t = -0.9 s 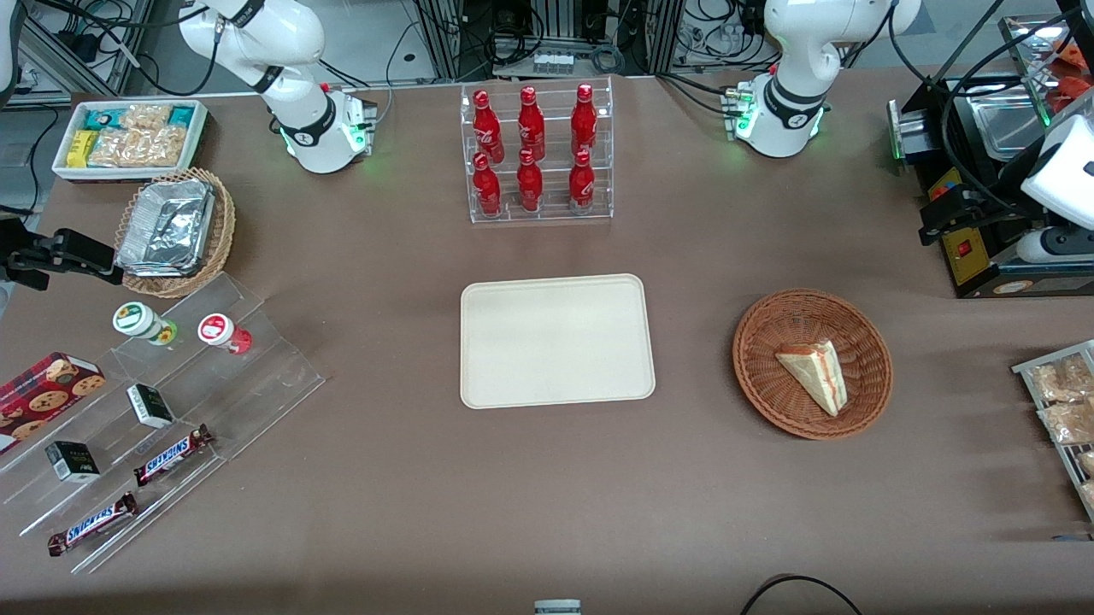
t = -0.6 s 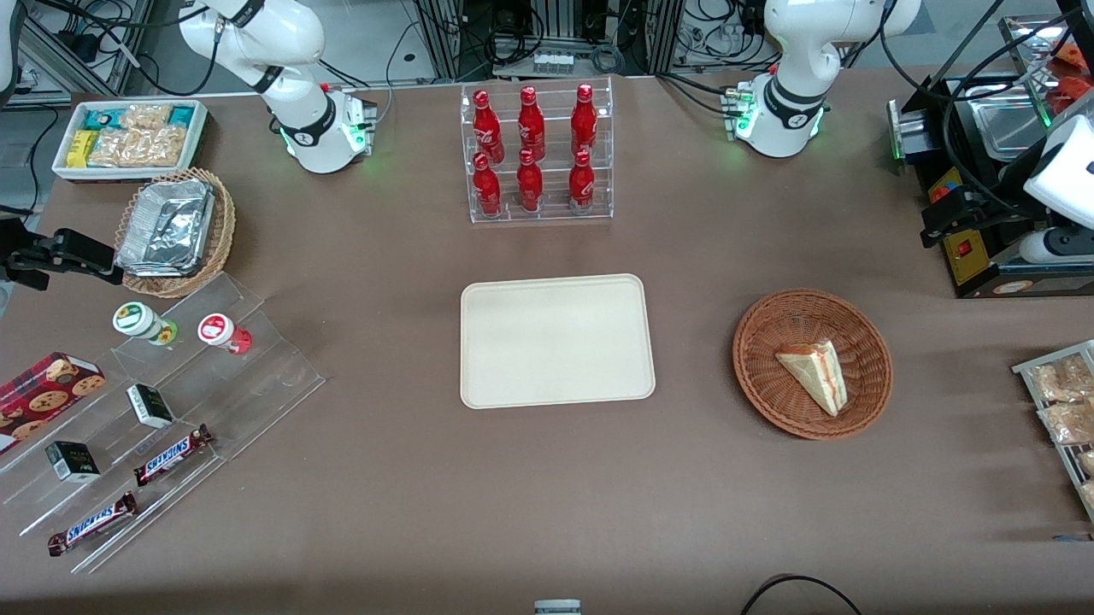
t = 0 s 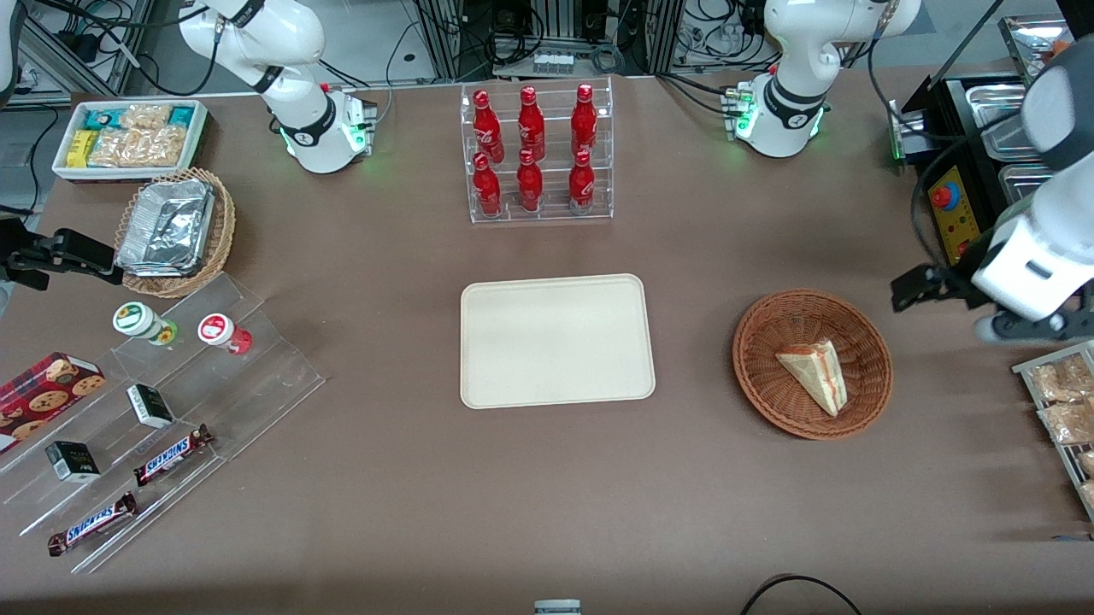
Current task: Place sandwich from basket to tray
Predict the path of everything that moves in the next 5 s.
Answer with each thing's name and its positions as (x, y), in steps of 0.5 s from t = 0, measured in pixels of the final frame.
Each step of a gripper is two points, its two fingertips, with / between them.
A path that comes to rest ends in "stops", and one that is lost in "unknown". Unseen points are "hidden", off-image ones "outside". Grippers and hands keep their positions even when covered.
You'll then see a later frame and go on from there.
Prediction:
triangular sandwich: (815, 374) (815, 374) (815, 374) (815, 374) (815, 374) (808, 372) (800, 371) (776, 366) (669, 358) (590, 350) (576, 350)
gripper: (897, 307)/(964, 303) (850, 349)/(904, 336) (820, 362)/(862, 340) (805, 364)/(845, 342) (799, 369)/(837, 346) (806, 366)/(828, 354) (829, 356)/(838, 351) (775, 342)/(783, 340) (666, 327)/(674, 327) (582, 321)/(590, 321) (560, 332)/(567, 332)

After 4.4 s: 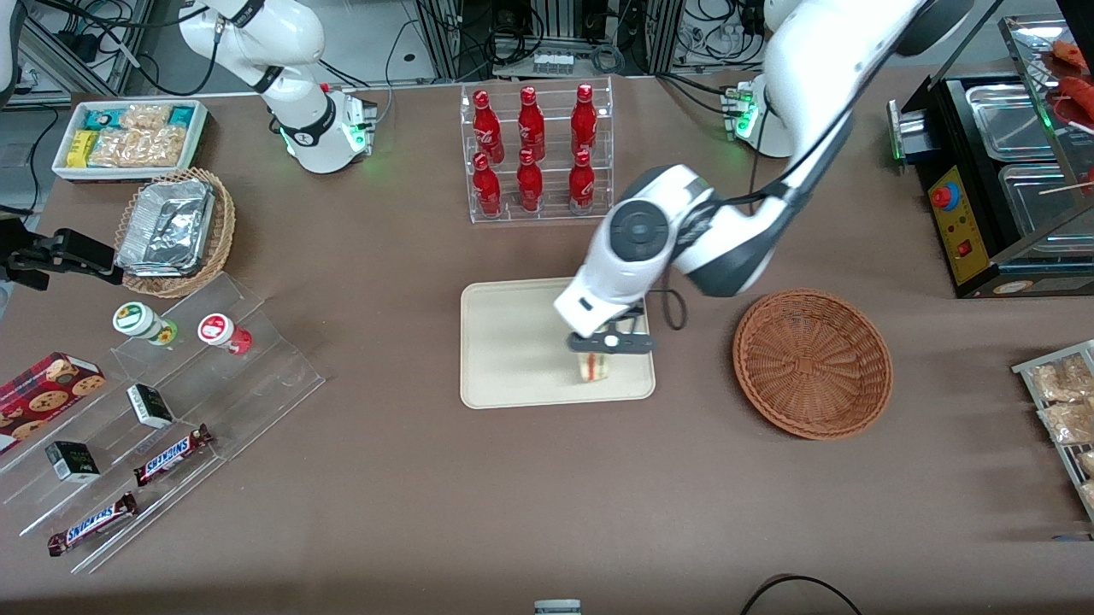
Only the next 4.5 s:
triangular sandwich: (591, 350) (578, 350) (565, 350) (554, 350) stops
gripper: (591, 320)/(599, 321) (559, 331)/(566, 331) (555, 330)/(562, 331) (542, 328)/(574, 330) (578, 333)/(633, 325) (703, 325)/(764, 307) (784, 307)/(849, 292) (852, 279)/(921, 269) (917, 238)/(990, 230) (918, 236)/(990, 230)

